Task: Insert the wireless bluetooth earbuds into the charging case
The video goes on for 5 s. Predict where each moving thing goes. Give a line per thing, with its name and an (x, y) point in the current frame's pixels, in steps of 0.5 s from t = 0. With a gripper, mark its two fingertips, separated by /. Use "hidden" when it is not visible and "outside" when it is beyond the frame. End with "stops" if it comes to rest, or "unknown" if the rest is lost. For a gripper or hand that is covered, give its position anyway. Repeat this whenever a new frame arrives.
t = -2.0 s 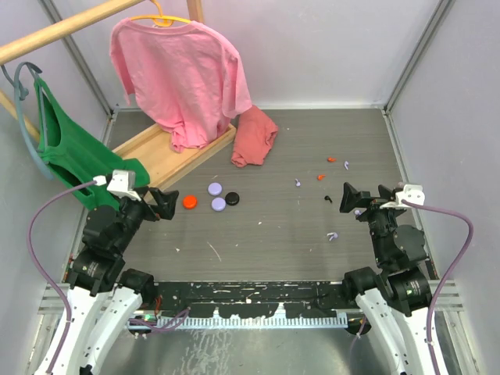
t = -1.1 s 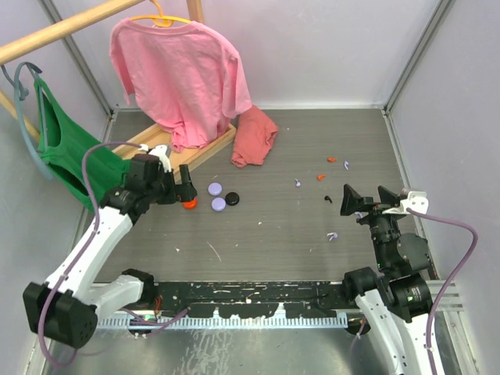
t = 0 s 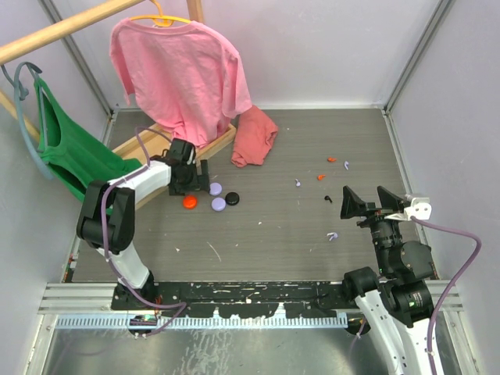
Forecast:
orange charging case: (189, 202) (196, 205) (196, 205) (196, 205) (201, 208) (202, 210) (202, 211) (203, 211) (203, 211) hidden (240, 202)
robot's left gripper: (185, 195)/(209, 190) (190, 206)/(212, 199) (184, 200)/(207, 195) (191, 198)/(213, 195) (194, 206)/(215, 203) (188, 208)/(211, 210) (189, 212)/(210, 215) (194, 211)/(209, 214) (198, 212)/(211, 214) (211, 204)/(224, 207) (230, 200)/(241, 207)
robot's right gripper: (346, 185)/(378, 185) (346, 185)/(377, 185) (346, 185)/(377, 185) (346, 185)/(377, 185) (345, 185)/(377, 185) (345, 185)/(376, 185) (344, 185)/(375, 185) (343, 185)/(374, 184) (337, 185)/(368, 183) (314, 179)/(342, 177) (287, 186)/(309, 183)

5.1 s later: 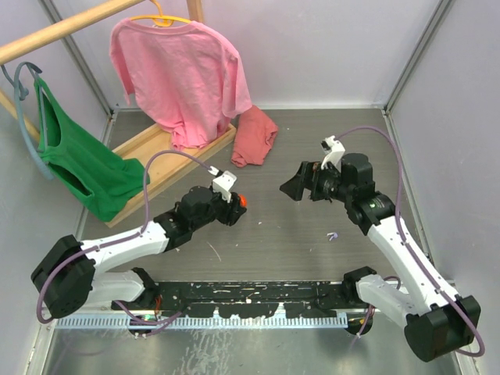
orange charging case: (240, 202) (250, 203) (253, 205) (252, 204) (253, 203) (256, 200) (254, 205) (251, 210) (250, 212) stops
robot's left gripper: (234, 200)/(245, 208) (249, 200)/(258, 211) (250, 201)/(259, 212) (250, 201)/(258, 211) (248, 199)/(258, 212) (238, 196)/(249, 211) (246, 204)/(251, 218) (252, 213)/(253, 219) stops
robot's right gripper: (281, 187)/(301, 184) (257, 197)/(271, 194) (252, 202)/(262, 200) (249, 205)/(257, 202) (252, 203)/(257, 201) (255, 200)/(259, 196) (253, 209)/(256, 204) (251, 213)/(253, 207) stops

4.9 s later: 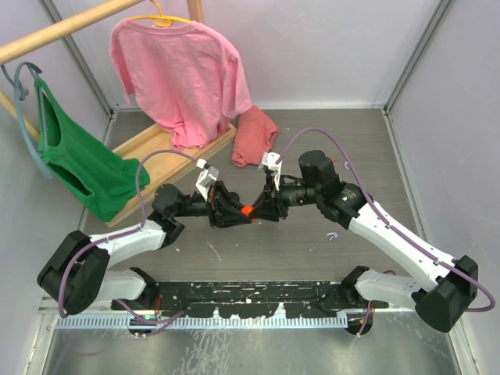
orange charging case: (249, 213) (247, 215) (246, 214) (243, 211) (235, 204) (232, 201) (230, 199) (230, 201) stops
robot's left gripper: (252, 214)/(252, 219) (250, 215)/(250, 220) (249, 216)/(248, 222) (246, 215)/(247, 221) (237, 207)/(239, 212) (232, 203)/(235, 208) (230, 201)/(233, 206) (229, 203)/(233, 207) stops
robot's right gripper: (249, 215)/(250, 209) (248, 216)/(250, 208) (250, 213)/(253, 203) (250, 209)/(255, 198) (258, 195)/(272, 184) (300, 174)/(317, 173) (310, 163)/(325, 165) (309, 169)/(324, 172) (310, 179)/(324, 182) (315, 172)/(325, 173) (316, 179)/(323, 179)

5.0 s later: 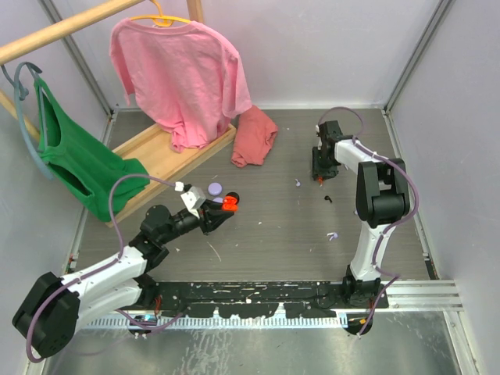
orange charging case: (230, 204) (229, 203) (230, 202) (234, 204) (236, 198) (238, 193) (239, 193) (237, 193) (236, 192) stops
orange earbud: (320, 180) (319, 181) (314, 188) hidden hidden (258, 187) (248, 190) (242, 191) (240, 191) stops
robot's left gripper: (229, 206)/(233, 211) (229, 206)/(233, 210) (230, 205)/(233, 209) (234, 206)/(237, 211) (238, 202)/(240, 207) (240, 194)/(242, 201) (240, 195)/(243, 201) (240, 194)/(242, 201) (240, 193)/(242, 200) stops
robot's right gripper: (316, 179)/(323, 179) (316, 179)/(321, 179) (312, 186)/(317, 185) (292, 179)/(296, 178) (273, 174)/(277, 172) (256, 188)/(260, 184) (247, 191)/(250, 186) (241, 192)/(243, 187) (239, 192)/(241, 187) (238, 192)/(240, 187) (235, 194)/(238, 189)

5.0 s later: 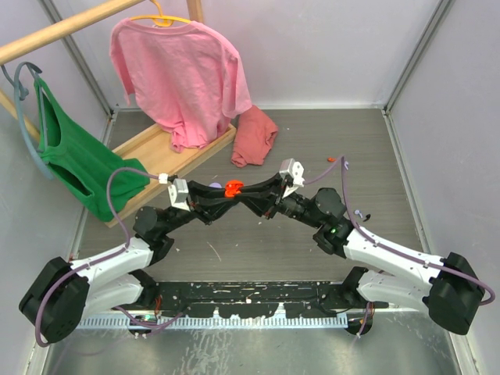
orange charging case: (234, 188) (234, 191) (233, 190) (233, 190) (232, 192) (231, 195) (230, 200) (228, 202) stops
robot's left gripper: (237, 191)/(239, 197) (236, 192)/(238, 198) (235, 192)/(237, 197) (235, 192)/(237, 198) (233, 192)/(236, 198) (233, 198)/(235, 204) (231, 201)/(234, 207) (229, 203)/(232, 209) stops
robot's right gripper: (235, 195)/(237, 190) (233, 202)/(238, 190) (238, 199)/(250, 181) (236, 196)/(251, 179) (240, 195)/(257, 178) (247, 189)/(268, 174) (279, 170)/(303, 164) (307, 158)/(330, 158) (318, 147)/(336, 149) (317, 153)/(334, 155) (320, 160)/(335, 162)

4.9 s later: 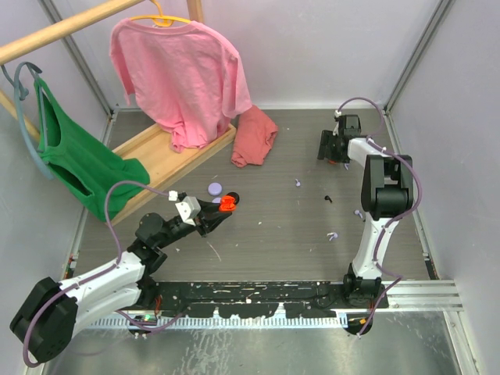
robot's right gripper: (319, 158)/(335, 161) (323, 161)/(336, 163) (325, 160)/(336, 161) (325, 160)/(332, 160) (326, 161)/(330, 161) (324, 164)/(334, 165) (323, 167)/(332, 168) (324, 167)/(334, 167) (321, 168)/(330, 168) (320, 168)/(329, 168) (323, 153)/(331, 153)

